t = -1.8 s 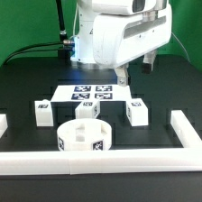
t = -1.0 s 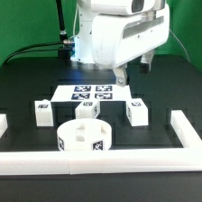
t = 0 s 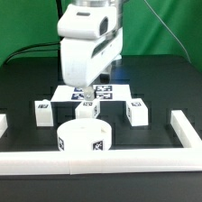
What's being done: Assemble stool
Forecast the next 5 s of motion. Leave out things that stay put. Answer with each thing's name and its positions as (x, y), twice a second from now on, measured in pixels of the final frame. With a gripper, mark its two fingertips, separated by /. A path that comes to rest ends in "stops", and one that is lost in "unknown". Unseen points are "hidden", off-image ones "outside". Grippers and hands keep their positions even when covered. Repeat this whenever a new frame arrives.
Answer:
round white stool seat: (84, 137) (84, 137) (84, 137) (84, 137) (84, 137) (94, 136) (103, 136) (134, 137) (146, 138) (154, 139) (154, 139)
gripper: (94, 95)/(105, 82) (85, 111)/(98, 96) (83, 121)/(96, 105) (82, 129)/(96, 113) (85, 134)/(97, 120) (88, 131)/(95, 122) (90, 131)/(97, 122) (132, 132)/(135, 123) (154, 135)/(157, 126) (154, 135)/(157, 126) (152, 139)/(159, 122)

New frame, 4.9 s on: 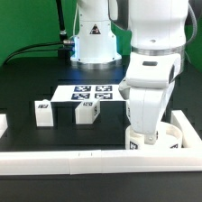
gripper: (152, 139)/(159, 122) (152, 139)/(158, 122) (149, 119)/(161, 104) (145, 116)/(167, 104) (142, 112)/(173, 106) (139, 113)/(169, 106) (122, 108)/(152, 100) (123, 106)/(152, 99) (123, 108)/(152, 100) (121, 111)/(150, 108) (120, 114)/(150, 111)

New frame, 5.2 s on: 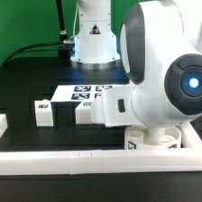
white stool leg: hidden hidden hidden hidden (146, 80) (154, 70) (164, 80) (169, 93) (170, 103) (170, 108) (171, 116)
gripper: (120, 116)/(149, 112) (127, 115)/(142, 113) (127, 112)/(142, 111) (132, 87)/(148, 85) (136, 75)/(154, 72) (141, 67)/(160, 64) (155, 76)/(175, 73) (159, 84)/(179, 81) (160, 94)/(180, 92) (159, 101)/(178, 98) (160, 106)/(180, 103)

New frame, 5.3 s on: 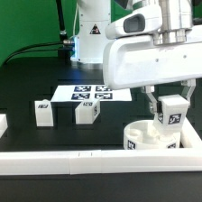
round white stool seat: (152, 138) (154, 138) (156, 139) stops
white stool leg: (171, 119) (174, 121) (177, 122) (180, 122) (180, 122) (180, 122) (180, 122) (179, 122) (178, 122) (175, 121) (174, 120)
gripper: (160, 112)/(179, 109) (163, 115)/(182, 111) (160, 115)/(186, 111) (155, 116)/(191, 110) (158, 108)/(196, 101) (156, 107)/(193, 100) (158, 113)/(195, 106) (165, 116)/(193, 112) (169, 114)/(190, 114) (170, 111)/(187, 118) (172, 110)/(184, 118)

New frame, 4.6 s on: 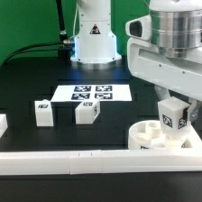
white stool leg: (174, 121) (174, 120) (172, 119) (170, 118) (169, 118) (169, 118) (169, 118) (169, 118) (170, 118) (172, 117) (175, 116)
gripper: (170, 111)/(186, 118) (175, 110)/(184, 119) (182, 110)/(181, 119) (178, 105)/(188, 119) (175, 85)/outside (166, 87)/outside (163, 94)/outside (166, 108)/(191, 95) (164, 116)/(188, 104) (168, 113)/(185, 107) (166, 111)/(188, 110)

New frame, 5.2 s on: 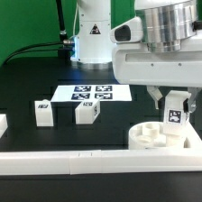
white stool leg: (176, 116) (177, 116) (181, 119) stops
gripper: (165, 109)/(185, 110) (168, 107)/(183, 112) (174, 107)/(175, 115) (178, 108)/(176, 117) (180, 92)/outside (174, 94)/outside (171, 98)/outside (174, 102)/outside (172, 119)/(193, 105) (174, 115)/(189, 110) (167, 114)/(188, 113)

